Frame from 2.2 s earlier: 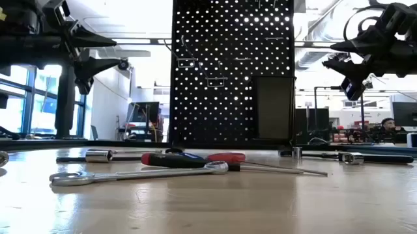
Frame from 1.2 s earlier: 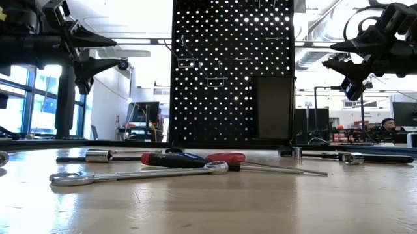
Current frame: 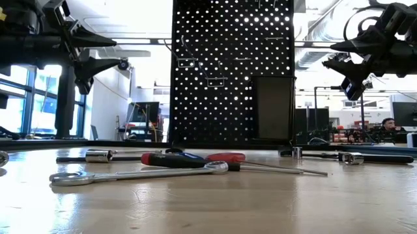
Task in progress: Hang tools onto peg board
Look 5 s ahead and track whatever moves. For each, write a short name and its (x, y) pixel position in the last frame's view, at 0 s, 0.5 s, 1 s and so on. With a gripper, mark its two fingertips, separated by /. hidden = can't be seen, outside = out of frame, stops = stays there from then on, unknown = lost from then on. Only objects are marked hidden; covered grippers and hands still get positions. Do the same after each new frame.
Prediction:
robot's left gripper: (122, 53)/(119, 36) (122, 53)/(119, 36) (122, 53)/(119, 36) (122, 53)/(119, 36) (123, 53)/(120, 37) (117, 33)/(108, 15) (120, 21)/(107, 3) (102, 39)/(83, 22) (29, 71)/outside outside outside
robot's right gripper: (329, 50)/(323, 64) (329, 50)/(323, 64) (329, 50)/(323, 64) (323, 55)/(319, 68) (320, 58)/(317, 71) (334, 25)/(325, 39) (336, 6)/(325, 23) outside/(302, 10) outside/(282, 11) outside/(279, 20) outside/(280, 21)

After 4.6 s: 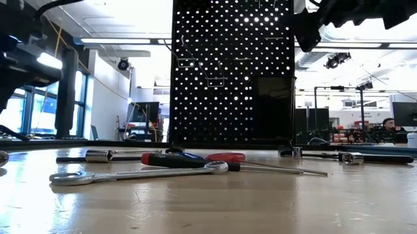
black torpedo level: hidden hidden hidden (1, 157) (17, 143) (44, 121) (70, 99) (111, 67) (151, 28) (199, 5) (255, 3)
large chrome socket: (1, 159) (1, 159) (29, 158) (64, 157) (78, 157) stops
robot's left gripper: outside outside (33, 101)/outside (16, 126)/outside (17, 146)/outside (20, 142)/outside (73, 95)/(50, 98) (129, 51)/(118, 56) (167, 3)/(162, 7) outside outside
robot's right gripper: outside/(280, 20) outside/(280, 21) outside/(280, 24) outside/(281, 25) (298, 1)/(281, 27) (298, 1)/(281, 27) outside/(283, 17) outside/(297, 13) outside/(304, 18) outside/(305, 1) outside

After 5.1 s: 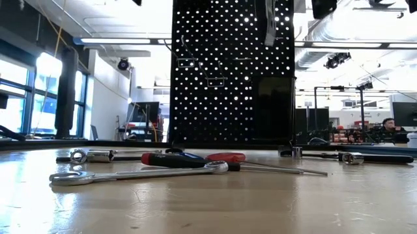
black torpedo level: (267, 3) (263, 7) (259, 11) (255, 14) (247, 16) (253, 11) (274, 6) (282, 14) (285, 17) (276, 17) (276, 27)
robot's left gripper: outside outside outside outside outside outside outside outside (195, 15)/outside (190, 17)/outside (190, 17)/outside

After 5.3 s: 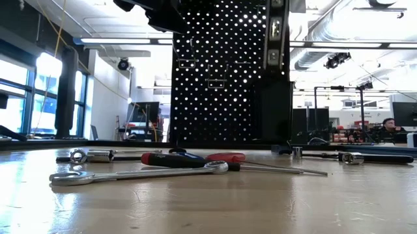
black torpedo level: (275, 29) (274, 50) (272, 67) (272, 91) (269, 91) (270, 91) (272, 91) (272, 94) stops
robot's left gripper: (190, 18)/outside (190, 18)/outside (188, 21)/outside (185, 32)/(164, 15) (184, 61)/(174, 58) (183, 86)/(178, 86) (187, 63)/(182, 59) (188, 49)/(184, 44) (171, 44)/(168, 39) (160, 60)/(158, 56) (160, 60)/(157, 57)
robot's right gripper: outside (264, 14)/(263, 15) (260, 34)/(260, 34) (267, 22)/(265, 25) (300, 30)/(299, 33) (299, 72)/(301, 73) (289, 53)/(291, 55) (286, 38)/(289, 41) (304, 83)/(310, 85) (298, 108)/(305, 109) (280, 112)/(287, 114)

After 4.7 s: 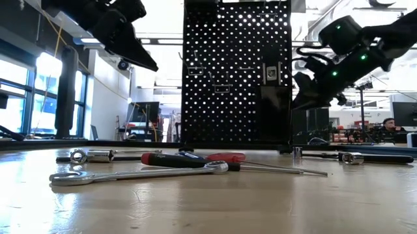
black torpedo level: (272, 94) (270, 95) (251, 96) (240, 96) stops
black pegboard: (237, 75) (228, 76) (211, 77) (201, 77) stops
robot's left gripper: (160, 60)/(158, 56) (160, 61)/(158, 58) (158, 63)/(156, 60) (155, 67)/(152, 64) (156, 65)/(153, 63) (156, 66)/(153, 63) (155, 66)/(153, 63) (156, 65)/(154, 62) stops
robot's right gripper: (289, 108)/(296, 110) (274, 112)/(282, 115) (254, 110)/(261, 113) (257, 113)/(265, 115) (276, 119)/(285, 119) (277, 139)/(289, 141) (275, 141)/(287, 142) (274, 142)/(286, 143) (275, 146)/(287, 146) (278, 148)/(290, 148) (283, 148)/(289, 148)

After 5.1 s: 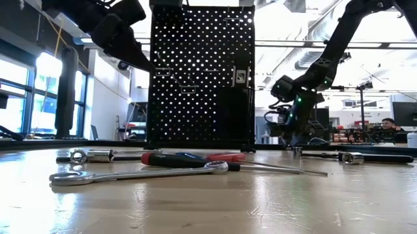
small chrome socket: (287, 148) (288, 148) (290, 148) (294, 137) (294, 116) (285, 82) (266, 28) hidden hidden hidden hidden
robot's right gripper: (284, 148)/(288, 148) (286, 149)/(290, 149) (285, 148)/(289, 147) (289, 138)/(293, 137) (291, 115)/(295, 115) (282, 82)/(285, 84) (260, 16)/(261, 21) outside outside outside outside

